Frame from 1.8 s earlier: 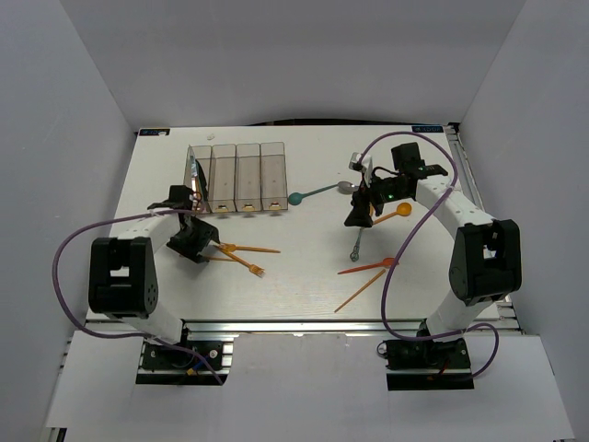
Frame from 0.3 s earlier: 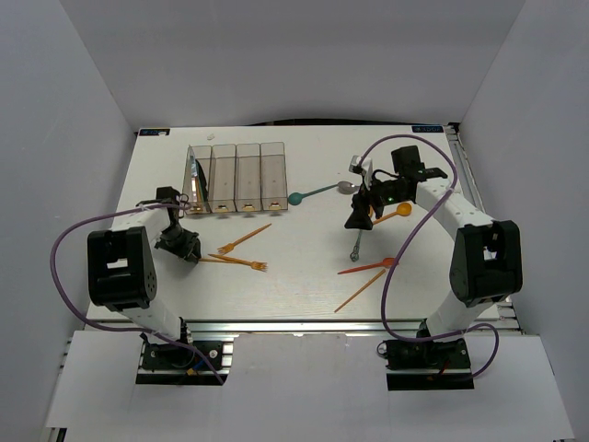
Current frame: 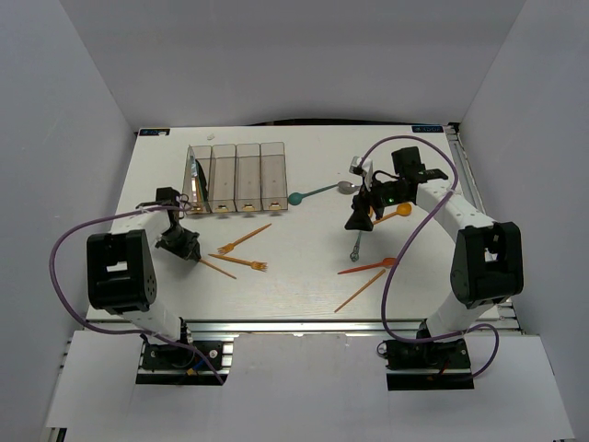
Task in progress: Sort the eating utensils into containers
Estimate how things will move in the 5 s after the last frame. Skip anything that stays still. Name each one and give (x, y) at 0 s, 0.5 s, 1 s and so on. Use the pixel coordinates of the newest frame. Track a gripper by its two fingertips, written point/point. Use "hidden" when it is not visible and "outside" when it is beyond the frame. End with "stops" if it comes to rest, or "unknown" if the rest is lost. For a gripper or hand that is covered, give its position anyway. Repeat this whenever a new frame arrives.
orange chopstick: (210, 264) (207, 230) (204, 167) (216, 155) (216, 177) stops
orange chopstick: (360, 291) (360, 291) (360, 291) (360, 291) (360, 291) (360, 291) (360, 291) (355, 292) (348, 294) (335, 290) (285, 243)
robot's left gripper: (196, 259)/(196, 259) (188, 232)/(188, 232) (202, 148)/(202, 148) (222, 146)/(222, 146) (218, 168)/(231, 166) (191, 168)/(213, 163) (197, 228)/(217, 217) (205, 233)/(222, 221) (206, 231)/(222, 218) (218, 226)/(229, 213) (229, 216)/(236, 204)
robot's right gripper: (345, 226)/(352, 207) (345, 226)/(352, 207) (345, 226)/(351, 207) (345, 226)/(352, 206) (346, 228)/(352, 208) (349, 225)/(352, 201) (367, 289)/(351, 265) (365, 299)/(351, 280) (357, 294)/(356, 293) (329, 288)/(329, 288) (277, 235)/(277, 235)

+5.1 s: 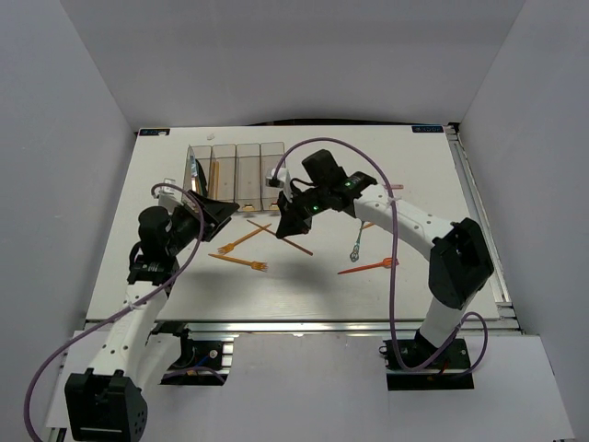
orange chopstick: (280, 238) (276, 230) (262, 210) (233, 174) (219, 164) (226, 180) stops
orange fork: (238, 262) (238, 262) (238, 262) (238, 262) (238, 262) (238, 262) (238, 262) (238, 262) (238, 262) (240, 261) (238, 241)
robot's left gripper: (230, 216)/(238, 205) (246, 216)/(254, 205) (257, 204)/(257, 204) (211, 140)/(211, 140) (212, 144)/(212, 144) (206, 151)/(224, 147) (204, 179)/(211, 175) (226, 272)/(237, 256) (237, 270)/(248, 255) (241, 263)/(242, 262) (237, 255)/(237, 255)
robot's right gripper: (276, 235)/(276, 235) (267, 223)/(267, 223) (264, 226)/(271, 215) (314, 210)/(316, 192) (324, 216)/(326, 198) (326, 216)/(328, 197) (336, 220)/(338, 200) (344, 228)/(349, 209) (348, 230)/(354, 212) stops

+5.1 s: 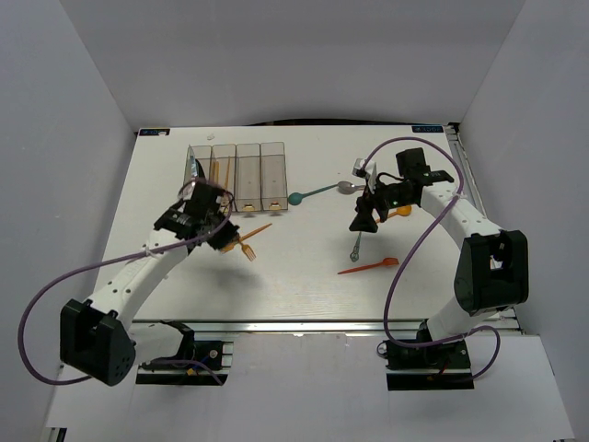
orange fork: (237, 238) (257, 153) (252, 167) (248, 182) stops
red-orange fork: (369, 266) (369, 266) (369, 266) (369, 266) (369, 267) (361, 267) (334, 251) (294, 222) (281, 217) (260, 189) (244, 166)
robot's left gripper: (237, 237)/(238, 236) (257, 155)/(258, 155) (246, 166)/(257, 167) (232, 173)/(254, 173) (225, 202)/(245, 196) (232, 208)/(247, 197) (250, 210)/(259, 198) (264, 213)/(273, 202) (274, 203)/(274, 203) (246, 155)/(246, 155) (242, 155)/(243, 155)
robot's right gripper: (349, 228)/(356, 210) (351, 229)/(357, 210) (353, 232)/(358, 212) (371, 263)/(364, 237) (379, 273)/(374, 251) (379, 273)/(379, 272) (328, 241)/(328, 240) (291, 219)/(292, 218) (277, 222)/(280, 216) (312, 223)/(311, 203) (327, 230)/(327, 211)

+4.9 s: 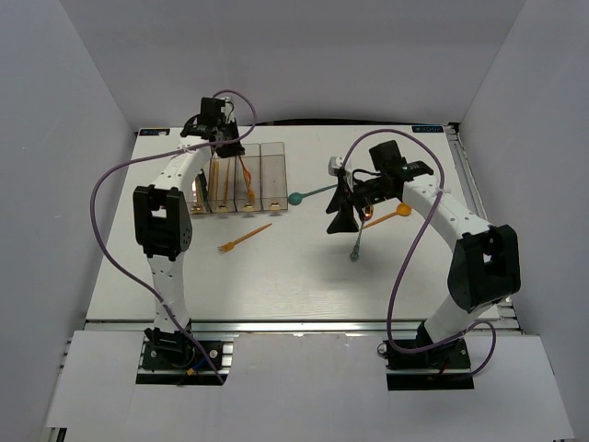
orange fork: (245, 239) (245, 239) (245, 239) (245, 239) (245, 238) (247, 235) (249, 203) (251, 170) (248, 168) (243, 175) (240, 180)
red-orange fork: (243, 164) (250, 178) stops
robot's left gripper: (242, 153)/(242, 153) (236, 170)/(247, 167) (242, 209)/(250, 211) (245, 238)/(255, 244) (244, 231)/(252, 237) (250, 237)/(251, 238) (267, 201)/(268, 201) (255, 161)/(256, 161) (245, 162)/(256, 162) (235, 165)/(251, 164) (212, 189)/(235, 184)
robot's right gripper: (326, 231)/(326, 211) (328, 229)/(328, 210) (332, 231)/(332, 210) (333, 232)/(333, 211) (336, 233)/(336, 212) (337, 232)/(338, 211) (342, 227)/(344, 206) (346, 230)/(348, 208) (347, 230)/(351, 209) (349, 229)/(359, 211) (358, 233)/(375, 228)

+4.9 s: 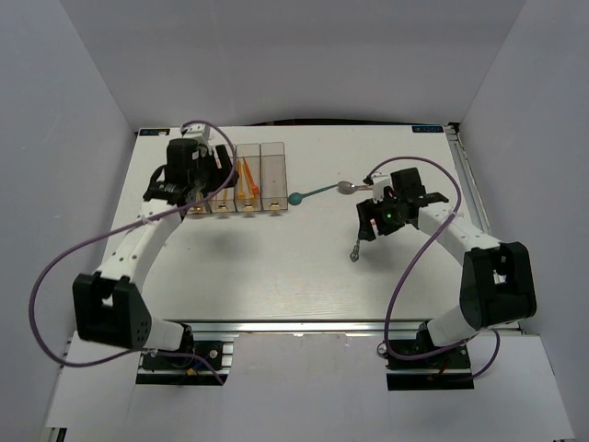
ornate iridescent metal spoon: (361, 230) (361, 230) (349, 222) (314, 190) (268, 159) (270, 169) (272, 178) stops
orange spoon: hidden hidden hidden (387, 216) (387, 216) (387, 216) (387, 216) (387, 216) (387, 216) (385, 219) (337, 203)
robot's left gripper: (215, 178)/(237, 174) (207, 200)/(230, 193) (205, 201)/(228, 194) (206, 202)/(229, 194) (208, 204)/(233, 195) (210, 206)/(235, 197) (219, 212)/(241, 202) (229, 207)/(250, 199) (232, 208)/(251, 200) (240, 204)/(254, 195) (275, 206)/(282, 201)
robot's right gripper: (359, 236)/(378, 228) (353, 236)/(364, 234) (357, 232)/(357, 232) (324, 206)/(324, 206) (271, 166)/(271, 166) (265, 168)/(278, 166) (327, 172)/(330, 151) (387, 224)/(379, 201) (386, 224)/(383, 213) (383, 219)/(383, 218) (333, 194)/(333, 194)

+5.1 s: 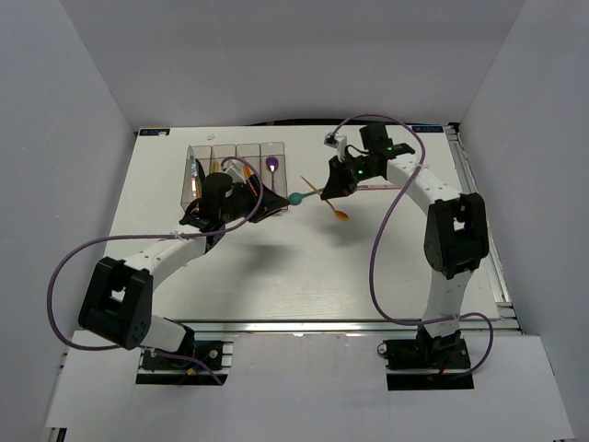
orange spoon: (326, 199) (300, 207) (291, 201) (279, 170) (269, 175) (268, 186) (267, 186) (267, 186) hidden hidden (267, 186)
metal spoon with pink handle: (370, 187) (370, 187) (370, 187) (370, 187) (370, 187) (370, 187) (370, 194) (367, 219) (332, 207) (317, 201) (305, 188)
robot's left gripper: (280, 207)/(288, 201) (286, 197)/(293, 191) (291, 191)/(291, 191) (270, 138)/(271, 138) (267, 154)/(270, 154) (260, 168)/(275, 165) (243, 170)/(267, 161) (270, 184)/(285, 174) (303, 197)/(317, 188) (311, 190)/(314, 188) (304, 172)/(306, 172)
robot's right gripper: (322, 197)/(322, 197) (291, 204)/(291, 204) (283, 207)/(294, 201) (329, 197)/(339, 187) (346, 193)/(355, 173) (373, 195)/(376, 174) (372, 194)/(373, 190) (368, 222)/(368, 220) (327, 207)/(328, 206) (314, 201)/(315, 201) (312, 201)/(323, 192)

